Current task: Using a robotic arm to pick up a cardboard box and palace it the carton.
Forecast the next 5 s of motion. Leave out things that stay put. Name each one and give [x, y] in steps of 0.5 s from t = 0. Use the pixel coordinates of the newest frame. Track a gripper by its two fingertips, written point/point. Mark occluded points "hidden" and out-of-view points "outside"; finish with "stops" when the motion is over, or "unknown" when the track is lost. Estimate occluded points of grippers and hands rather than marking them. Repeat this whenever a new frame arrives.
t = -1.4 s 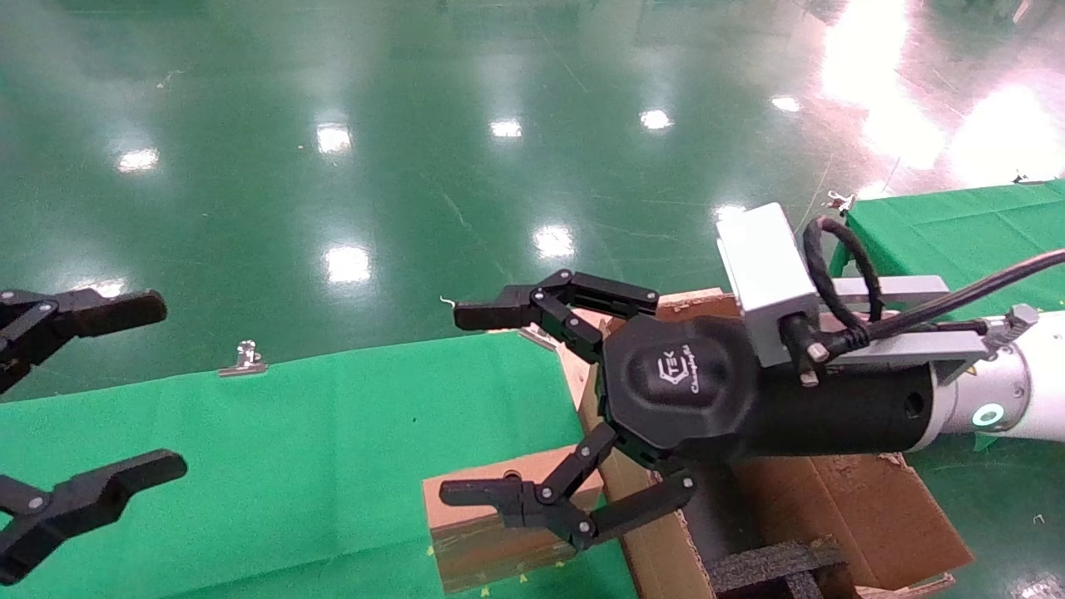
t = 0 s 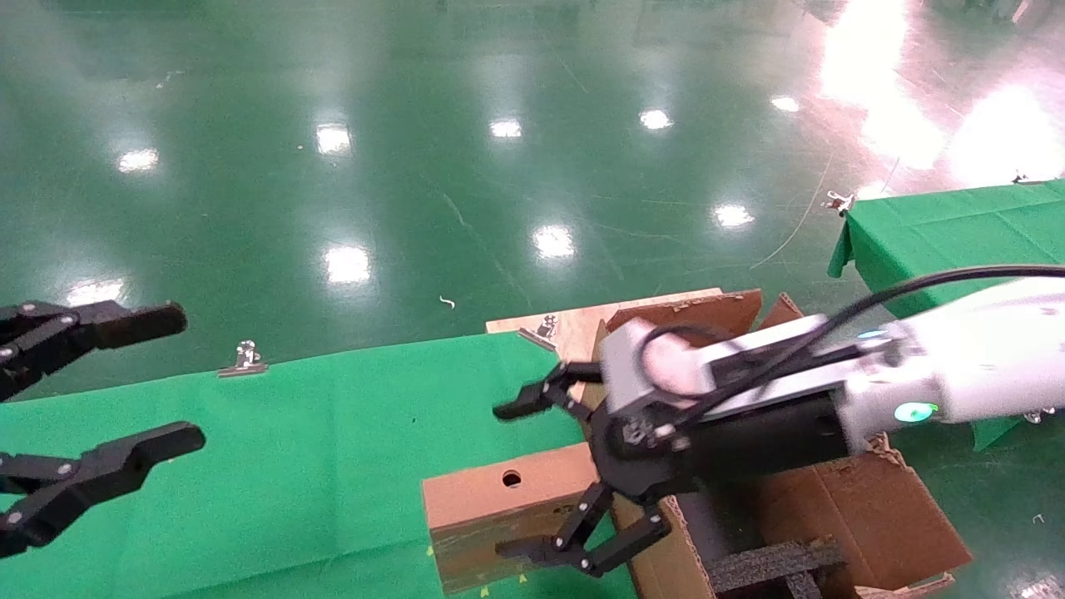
small brown cardboard box: [511, 517] [511, 517] [511, 517] [511, 517] [512, 523] [526, 479] [555, 345] [651, 271] [762, 373] [830, 432] [834, 425]
robot's left gripper: [45, 469]/[30, 346] [64, 428]/[56, 370] [67, 405]/[65, 389] [67, 410]/[63, 384] [59, 442]/[48, 360] [38, 478]/[22, 341] [26, 492]/[9, 335] stops
robot's right gripper: [505, 543]/[500, 438] [529, 541]/[513, 457] [554, 540]/[527, 465] [557, 539]/[530, 468] [549, 533]/[529, 479] [537, 496]/[528, 469] [562, 316]/[558, 293] [702, 280]/[701, 258] [840, 388]/[841, 367] [857, 423]/[859, 403] [846, 404]/[857, 392]

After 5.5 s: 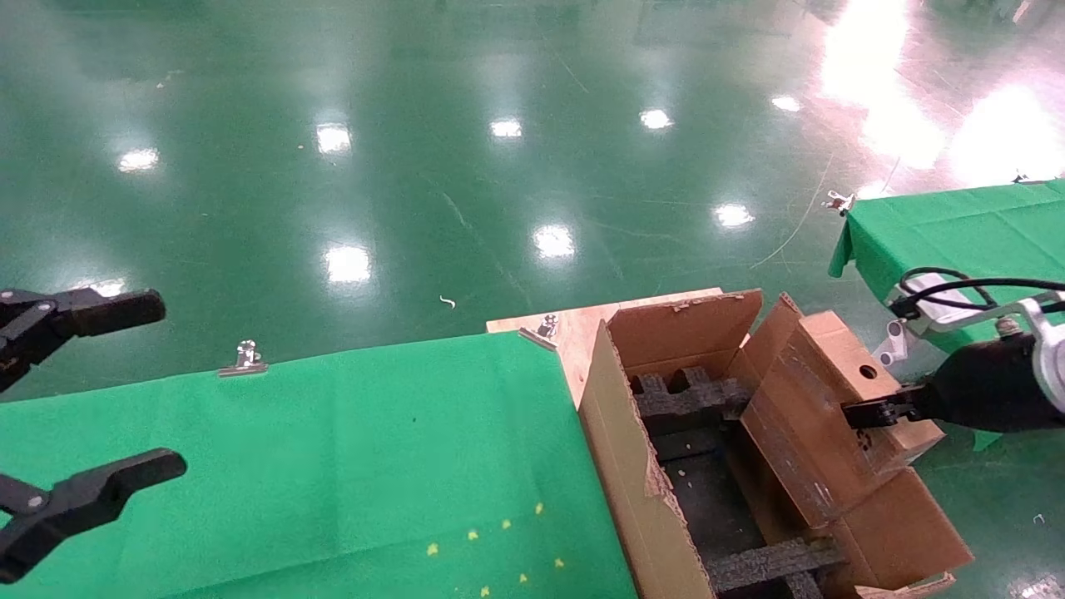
small brown cardboard box: [837, 418] [833, 425] [825, 434] [815, 444] [806, 457] [796, 470] [789, 479] [785, 483] [777, 487] [766, 490] [761, 492]
robot's right gripper: [850, 407]/[866, 402] [853, 407]/[869, 403] [835, 420]/[850, 416] [817, 433]/[830, 429] [799, 445]/[810, 441] [789, 468]/[799, 464] [786, 484]/[795, 480] [781, 486]/[792, 481] [777, 480]/[799, 471] [761, 440]/[800, 422] [673, 336]/[717, 303]

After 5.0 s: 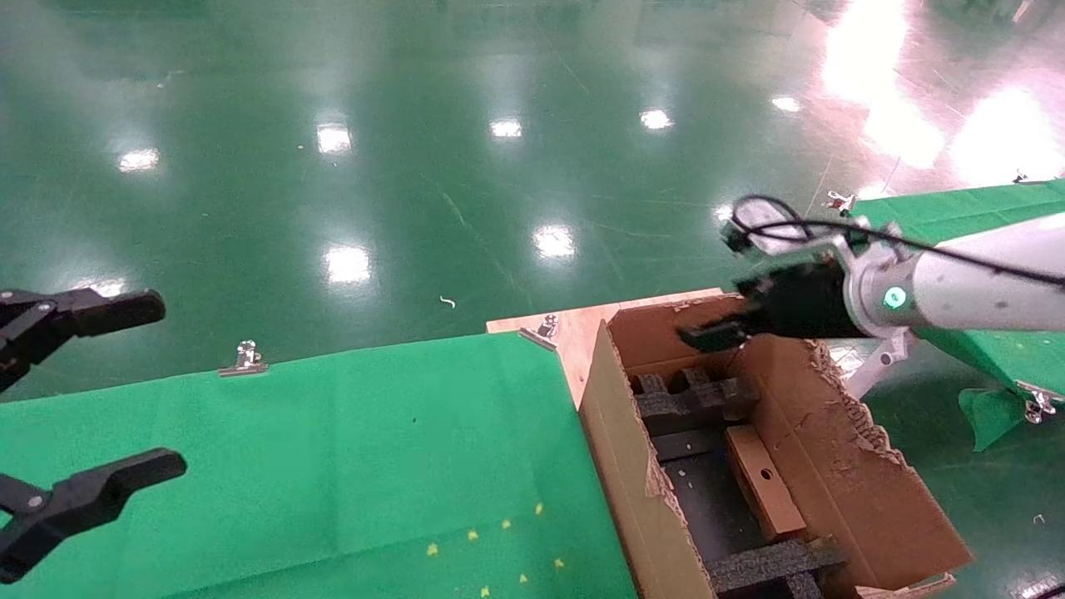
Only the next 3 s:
robot's right gripper: [673, 336]/[717, 303] [620, 319]/[662, 277] [574, 349]/[611, 299] [514, 389]/[544, 322] [468, 428]/[489, 336] [453, 463]/[464, 334] [458, 473]/[466, 331]

